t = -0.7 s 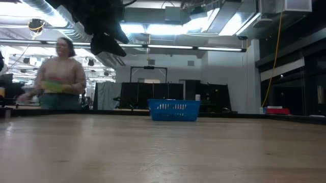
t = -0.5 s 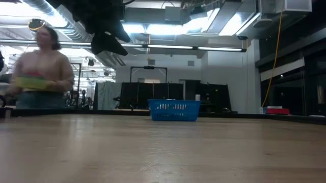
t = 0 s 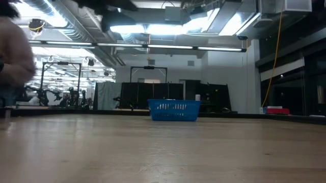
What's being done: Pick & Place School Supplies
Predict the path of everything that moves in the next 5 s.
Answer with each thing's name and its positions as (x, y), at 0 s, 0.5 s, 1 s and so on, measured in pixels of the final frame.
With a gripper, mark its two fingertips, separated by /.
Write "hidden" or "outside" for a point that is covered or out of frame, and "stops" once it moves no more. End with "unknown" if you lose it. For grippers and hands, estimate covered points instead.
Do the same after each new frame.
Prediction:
robot's left gripper: (139, 22)/(140, 10) (105, 31)/(102, 20) (93, 36)/(88, 29) (91, 49)/(87, 43) (91, 52)/(88, 47) stops
robot's right gripper: outside/(325, 14) outside outside outside (283, 8)/(285, 24) (232, 7)/(225, 25) (265, 23)/(251, 34) (277, 37)/(264, 44) (271, 32)/(260, 38) stops

